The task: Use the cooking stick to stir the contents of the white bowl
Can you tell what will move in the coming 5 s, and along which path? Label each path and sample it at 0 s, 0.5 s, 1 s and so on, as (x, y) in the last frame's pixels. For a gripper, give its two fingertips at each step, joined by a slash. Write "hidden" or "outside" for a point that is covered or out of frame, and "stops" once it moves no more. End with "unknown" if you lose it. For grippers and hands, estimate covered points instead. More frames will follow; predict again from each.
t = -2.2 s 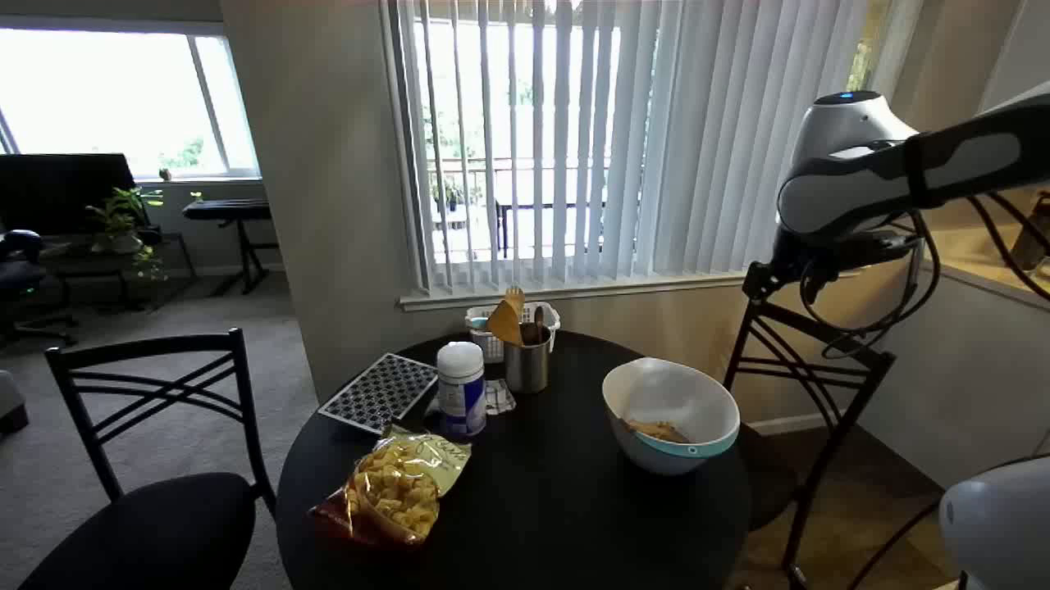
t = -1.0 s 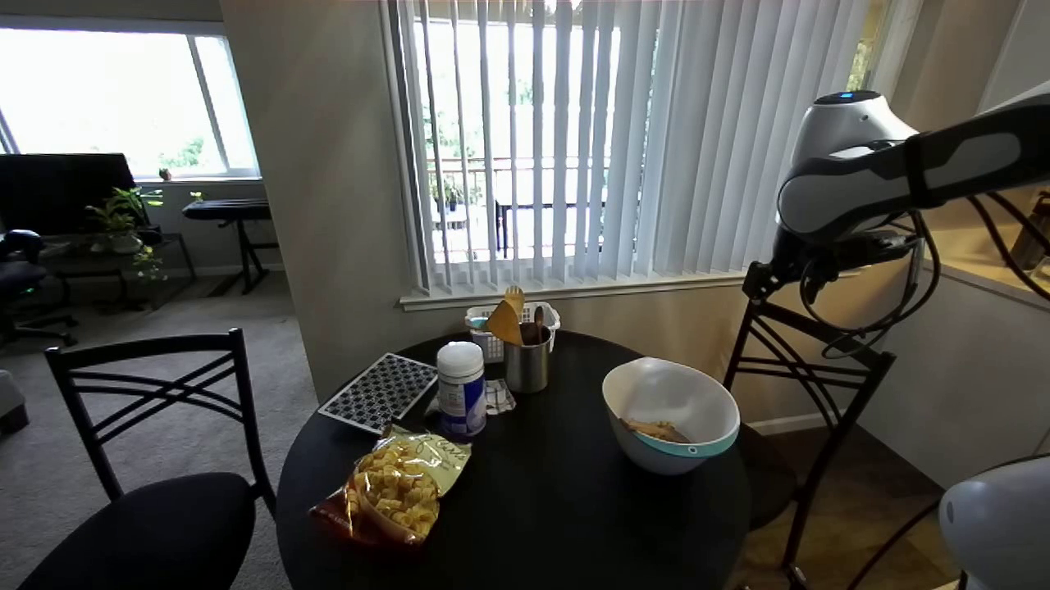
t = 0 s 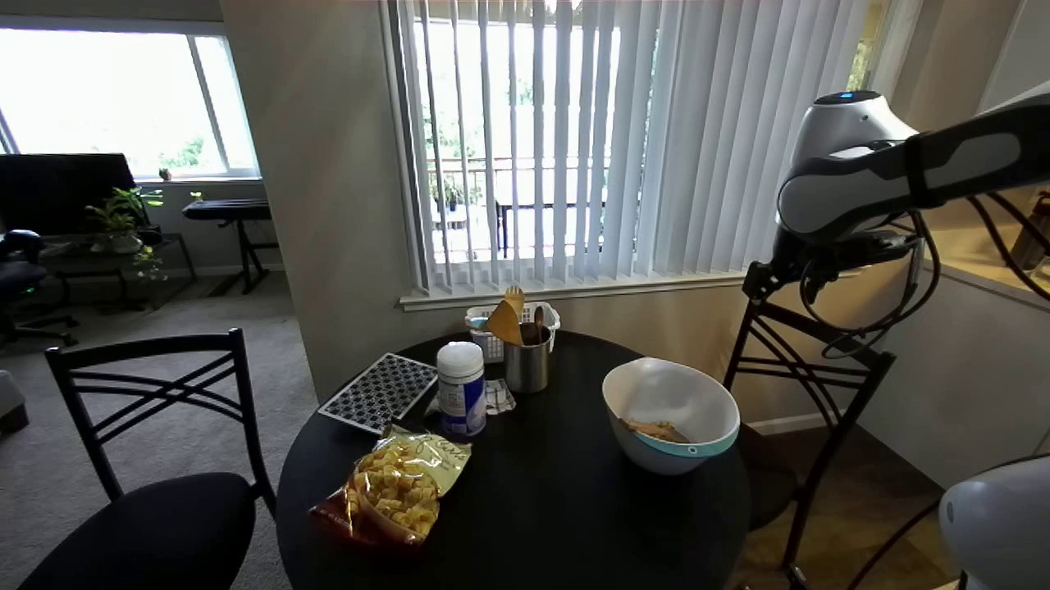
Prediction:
gripper: (807, 302)/(760, 312) (807, 302)/(760, 312) (769, 319)/(725, 330) (708, 376)/(670, 397) (654, 391)/(624, 424) (646, 405)/(625, 444) (652, 427)/(632, 466) (652, 427)/(631, 466) (652, 427)/(631, 466) (651, 426)/(630, 466) (643, 409)/(622, 448)

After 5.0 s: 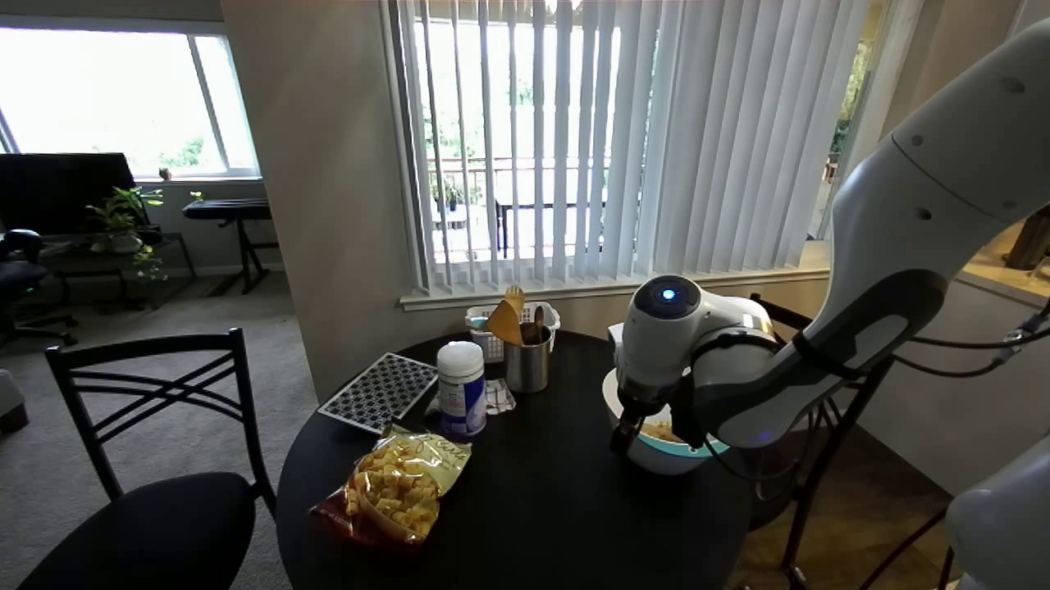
wooden cooking spoon: (651, 429) (651, 429) hidden hidden hidden hidden hidden hidden (671, 405) stops
gripper: (643, 409)/(622, 448) (640, 394)/(623, 437) (635, 404)/(618, 446) (632, 408)/(614, 447) (636, 397)/(617, 436) (636, 393)/(620, 426) (639, 406)/(632, 420) (643, 405)/(640, 410) (656, 376)/(653, 381) (664, 367)/(660, 370) (668, 364)/(665, 366)

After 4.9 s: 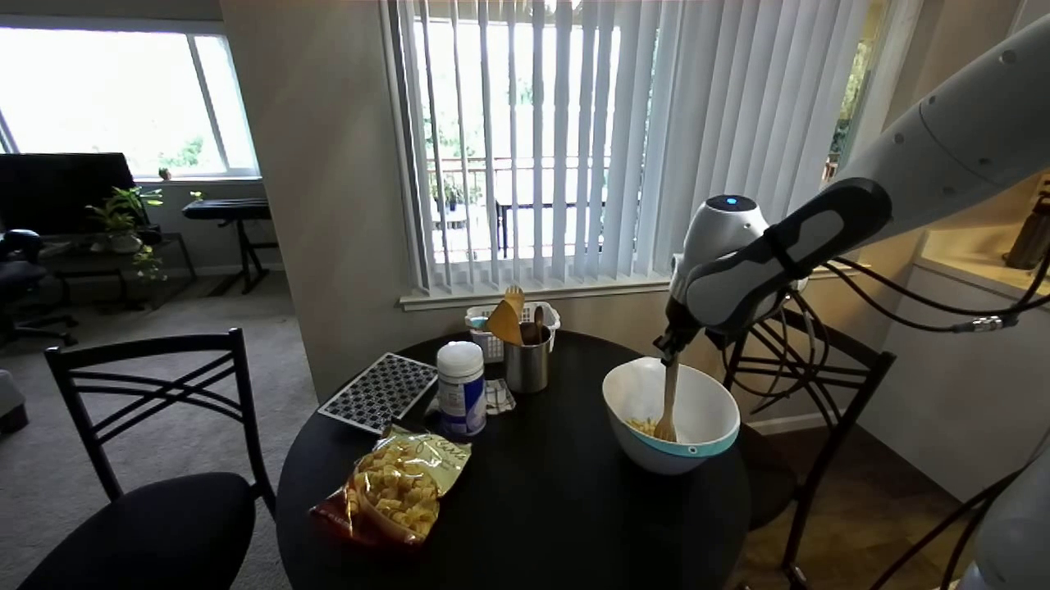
wooden cooking spoon: (668, 406) (659, 408) (662, 412) (672, 413) (683, 413) (654, 402) (634, 406) (656, 414) (684, 416) (683, 412) (645, 403)
gripper: (670, 362)/(666, 365) (659, 371)/(656, 374) (659, 374)/(656, 377) (690, 372)/(687, 374) (695, 367)/(691, 369) (656, 353)/(653, 355) (631, 367)/(628, 370) (655, 376)/(652, 379) (686, 374)/(683, 376) (688, 367)/(685, 370) (649, 359)/(645, 362)

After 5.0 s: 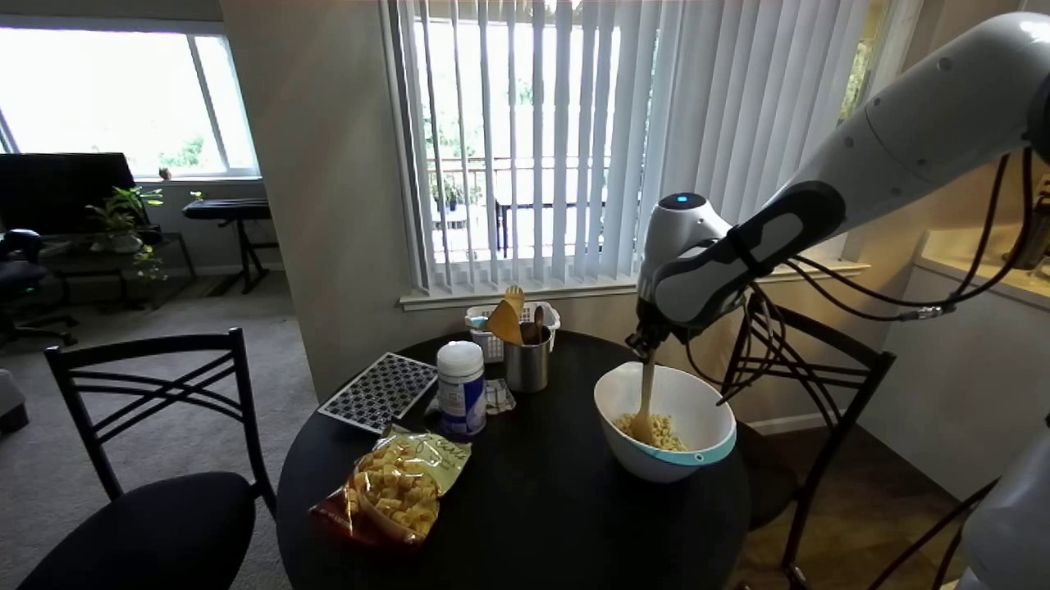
wooden cooking spoon: (645, 403) (626, 405) (638, 413) (654, 413) (661, 410) (644, 408) (657, 412) (678, 416) (698, 420) (691, 412) (671, 412)
gripper: (649, 359)/(645, 362) (625, 363)/(622, 366) (639, 372)/(636, 375) (665, 380)/(662, 382) (680, 374)/(676, 376) (655, 375)/(652, 377) (676, 389)/(673, 391) (721, 408)/(719, 411) (742, 402)/(740, 406) (731, 387)/(729, 391) (708, 389)/(706, 393)

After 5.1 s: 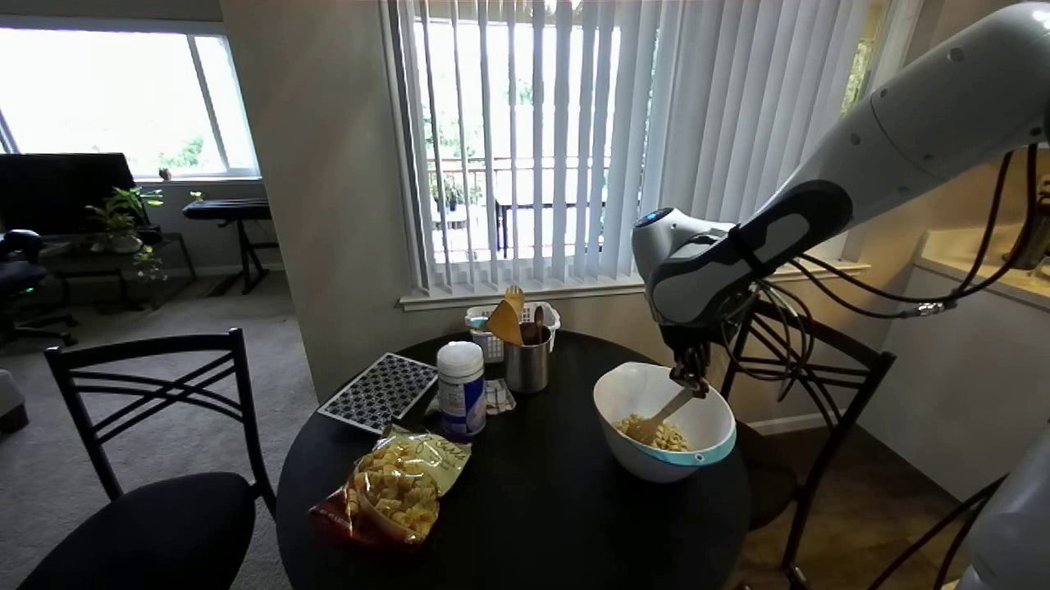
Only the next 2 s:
wooden cooking spoon: (666, 413) (663, 423) (675, 424) (687, 426) (697, 430)
gripper: (703, 392)/(701, 396) (698, 401)/(696, 405) (713, 408)/(711, 412) (721, 400)/(716, 411) (724, 388)/(711, 414)

